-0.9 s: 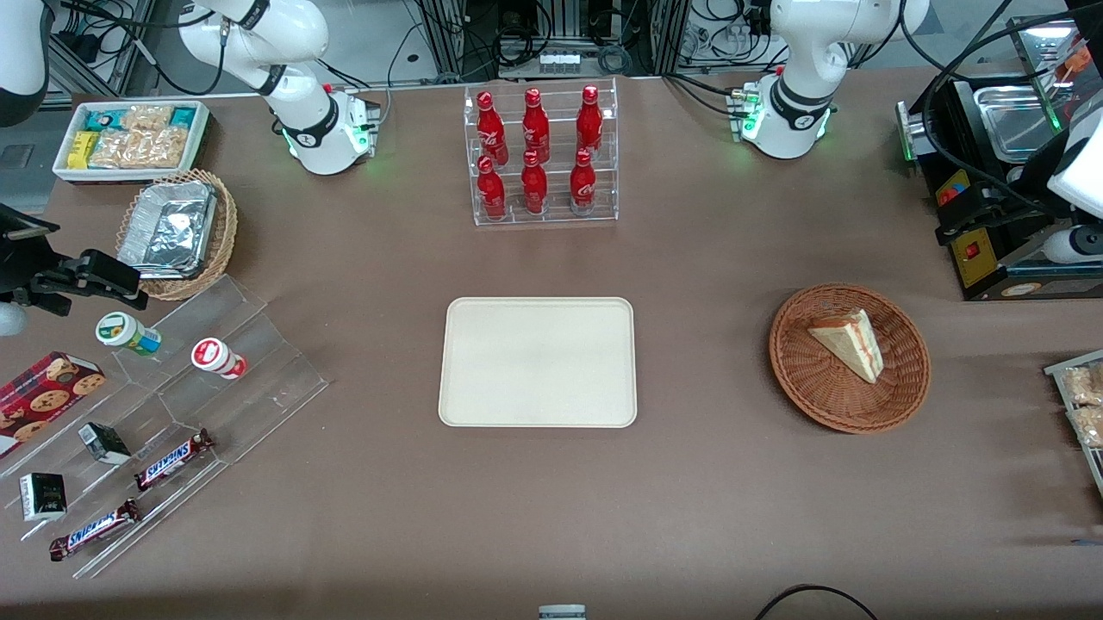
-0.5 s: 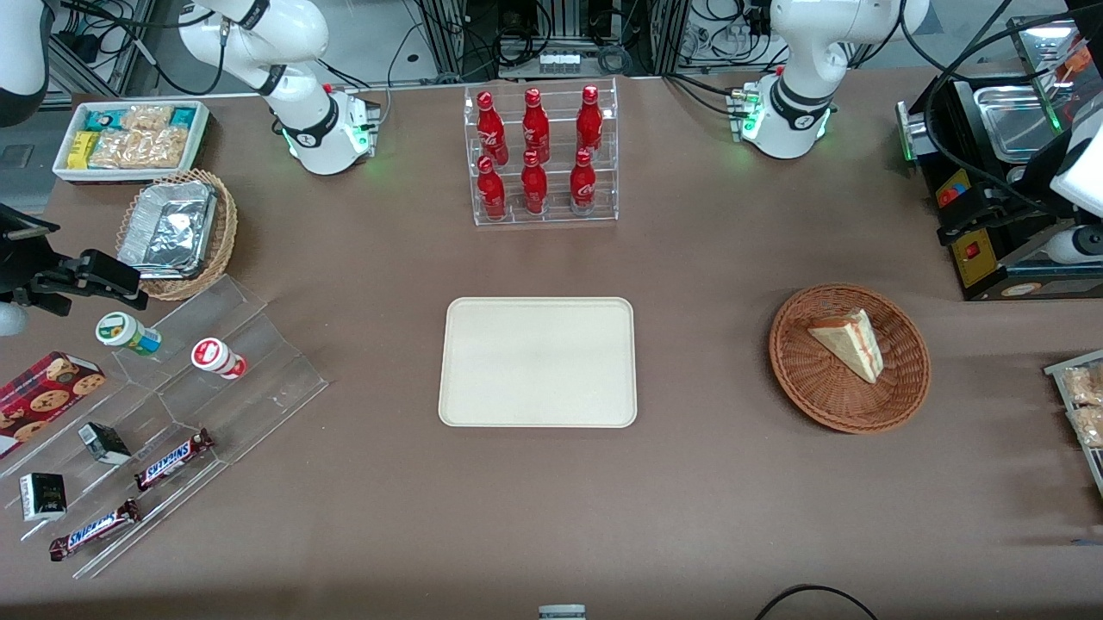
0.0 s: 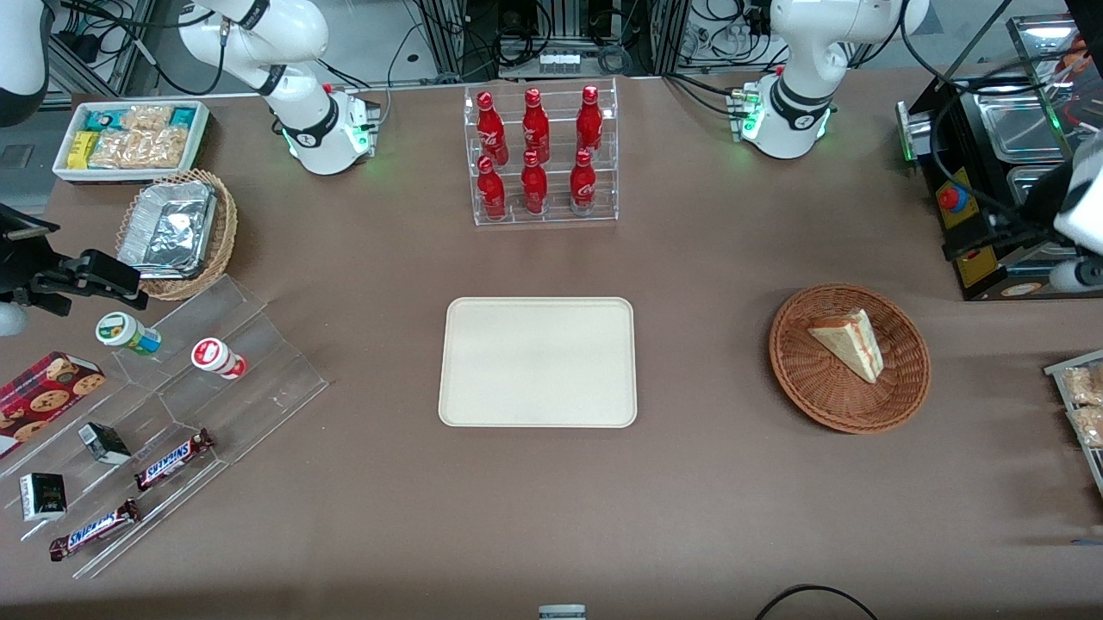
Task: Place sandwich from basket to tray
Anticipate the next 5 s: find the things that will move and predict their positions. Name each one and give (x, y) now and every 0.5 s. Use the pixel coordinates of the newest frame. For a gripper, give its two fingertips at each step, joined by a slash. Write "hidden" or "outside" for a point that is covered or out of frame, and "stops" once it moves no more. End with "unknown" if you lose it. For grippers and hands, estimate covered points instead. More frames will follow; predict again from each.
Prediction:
triangular sandwich: (850, 343) (850, 343) (850, 343) (850, 343) (850, 343) (850, 343) (848, 337) (733, 349) (635, 354) (602, 347) (604, 350)
gripper: (948, 252)/(1019, 240) (940, 306)/(996, 280) (894, 339)/(931, 304) (865, 346)/(894, 311) (844, 356)/(869, 322) (840, 345)/(854, 329) (848, 333)/(861, 323) (721, 343)/(733, 339) (615, 339)/(627, 339) (600, 335)/(611, 335) (599, 344)/(617, 344)

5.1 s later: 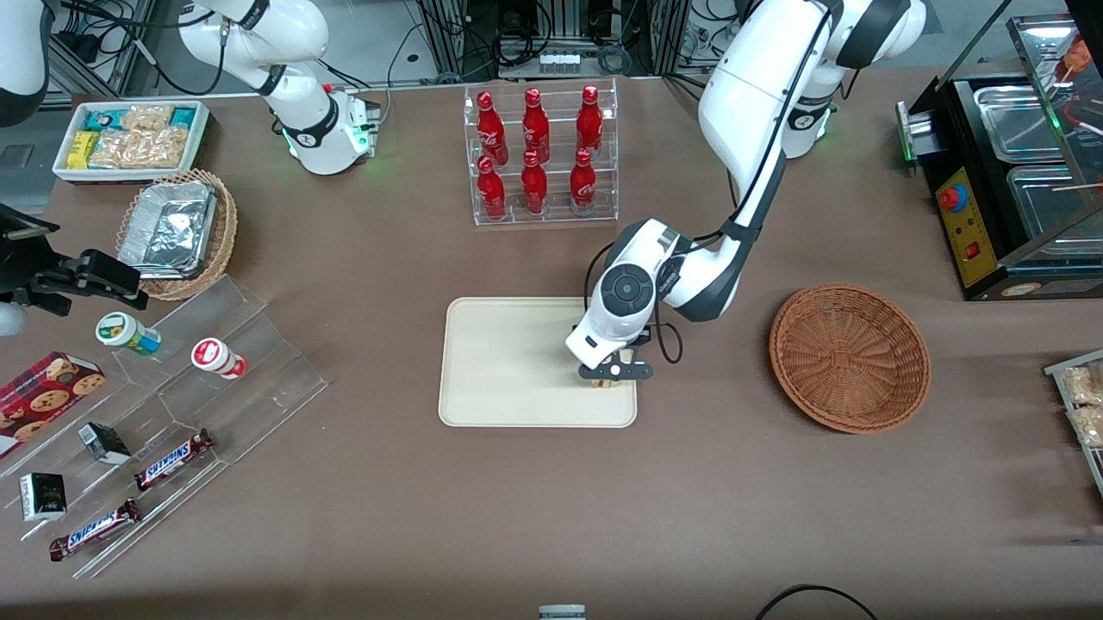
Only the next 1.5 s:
gripper: (596, 345)/(620, 345) (611, 353)/(658, 345) (766, 326)/(822, 313) (911, 262)/(973, 251)

